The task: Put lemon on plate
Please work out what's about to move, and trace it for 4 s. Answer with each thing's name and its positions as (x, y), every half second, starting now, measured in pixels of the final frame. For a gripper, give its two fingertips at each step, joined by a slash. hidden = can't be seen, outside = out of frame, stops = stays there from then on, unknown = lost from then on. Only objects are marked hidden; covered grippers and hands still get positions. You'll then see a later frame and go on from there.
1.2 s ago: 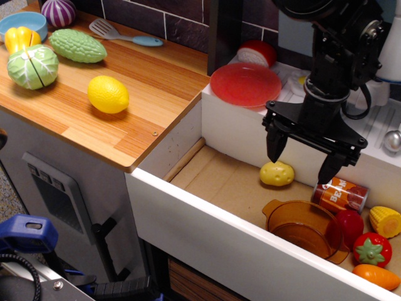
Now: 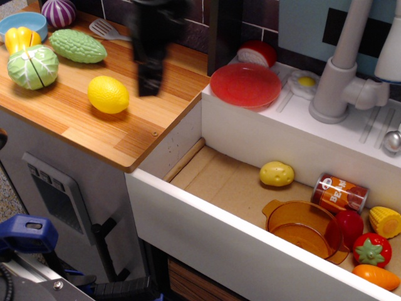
yellow lemon: (108, 95) (108, 95) (108, 94) (108, 93) (108, 92) (147, 87) (204, 79) (243, 75) (239, 73)
black robot gripper: (148, 95)/(152, 70) (112, 87)/(115, 62) (106, 97)/(109, 69) (105, 107)/(109, 78) (102, 113)/(107, 86) (145, 112)/(147, 85) (209, 106)/(206, 79) (249, 102)/(240, 75) (244, 99)/(236, 73)

